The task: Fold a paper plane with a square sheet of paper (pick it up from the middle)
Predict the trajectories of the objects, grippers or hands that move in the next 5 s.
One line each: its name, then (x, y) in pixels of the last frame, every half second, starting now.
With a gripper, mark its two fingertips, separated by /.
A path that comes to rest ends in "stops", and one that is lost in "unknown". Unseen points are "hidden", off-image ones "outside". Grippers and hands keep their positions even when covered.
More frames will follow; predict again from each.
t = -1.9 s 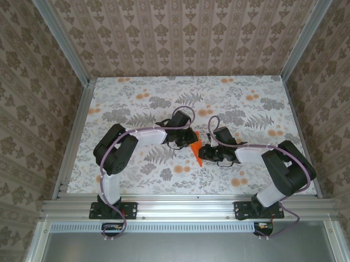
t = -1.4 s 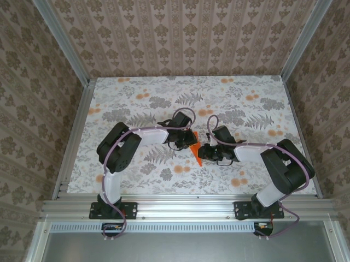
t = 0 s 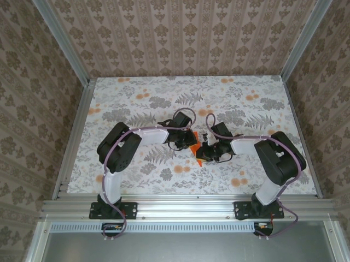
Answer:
robot's left gripper: (193, 144)/(195, 144) (193, 145)/(195, 144) (193, 145)/(194, 144) (193, 145)/(195, 145) (193, 145)/(195, 145) (192, 145)/(194, 144) (187, 141)/(190, 140) (179, 133)/(182, 131) (180, 128)/(183, 126) (192, 138)/(195, 137) (186, 134)/(189, 132)
robot's right gripper: (195, 158)/(196, 158) (195, 159)/(196, 160) (197, 164)/(198, 165) (204, 168)/(206, 169) (193, 154)/(194, 154) (195, 159)/(195, 159) stops

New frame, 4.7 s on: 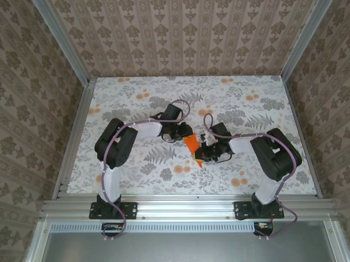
robot's left gripper: (188, 136)/(191, 134) (184, 132)/(187, 131) (180, 126)/(184, 124) (194, 132)/(197, 131) (190, 141)/(192, 140) stops
robot's right gripper: (194, 159)/(194, 159) (194, 159)/(194, 159) (194, 159)/(194, 159) (194, 159)/(194, 159) (194, 159)/(194, 159) (192, 152)/(192, 152) (191, 154)/(191, 155) (194, 159)/(195, 160) (198, 165)/(198, 165) (199, 167)/(200, 168) (200, 168)/(201, 168)

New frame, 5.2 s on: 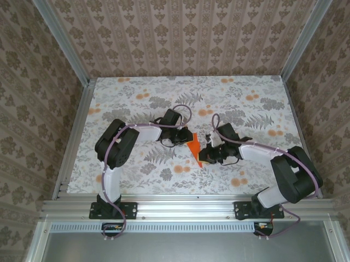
orange paper plane: (193, 146) (192, 146) (191, 146) (191, 147) (189, 148) (188, 149) stops
robot's left gripper: (190, 141)/(192, 140) (189, 141)/(195, 139) (181, 143)/(195, 141) (182, 145)/(195, 143) (181, 152)/(183, 151) (179, 151)/(179, 151) stops
robot's right gripper: (197, 160)/(198, 160) (198, 149)/(200, 150) (214, 146)/(219, 148) (209, 147)/(214, 150) (203, 151)/(208, 154) (192, 152)/(198, 154) (190, 155)/(197, 157) (187, 155)/(193, 156) (185, 157)/(191, 157) stops

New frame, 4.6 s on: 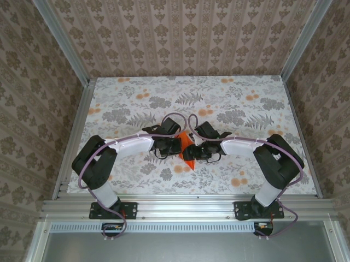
orange paper plane: (186, 148) (186, 148) (187, 148) (192, 142) (197, 140) (197, 141) (198, 140) (199, 138) (198, 137) (195, 135) (193, 133)
robot's left gripper: (178, 151)/(178, 151) (178, 152)/(179, 152) (179, 151)/(179, 151) (174, 143)/(184, 140) (145, 150)/(158, 144) (144, 151)/(157, 145) (144, 151)/(158, 145) (135, 147)/(150, 142) stops
robot's right gripper: (184, 158)/(192, 158) (185, 158)/(192, 158) (188, 158)/(190, 158) (197, 149)/(197, 149) (201, 149)/(202, 149) (201, 149)/(202, 149) (197, 142)/(205, 141) (221, 124)/(233, 126) (200, 142)/(210, 145) (194, 143)/(196, 143) (196, 136)/(200, 136)

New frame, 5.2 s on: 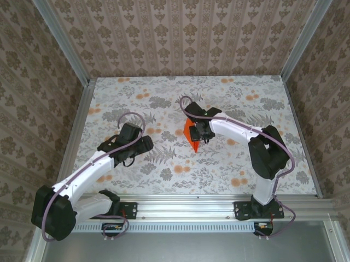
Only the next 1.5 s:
robot's left gripper: (133, 148)/(148, 143) (116, 141)/(133, 137) (98, 137)/(116, 133) (104, 128)/(123, 127)
robot's right gripper: (196, 137)/(204, 136) (231, 121)/(253, 123) (239, 124)/(258, 126) (236, 122)/(255, 123)

